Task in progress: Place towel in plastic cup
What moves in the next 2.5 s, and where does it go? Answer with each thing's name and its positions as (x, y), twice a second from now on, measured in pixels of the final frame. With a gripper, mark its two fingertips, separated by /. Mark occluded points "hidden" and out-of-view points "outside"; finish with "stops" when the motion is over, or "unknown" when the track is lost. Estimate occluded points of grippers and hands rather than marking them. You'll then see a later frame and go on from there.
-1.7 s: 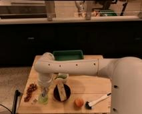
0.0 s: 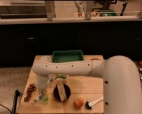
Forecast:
light blue towel: (42, 95) (41, 95) (41, 95) (40, 96) (42, 97) (41, 99)
robot's right gripper: (42, 95)/(41, 95) (42, 95)/(41, 95) (42, 95)/(40, 95) (47, 96)/(34, 96) (50, 96)/(31, 96) (50, 96)/(32, 96)

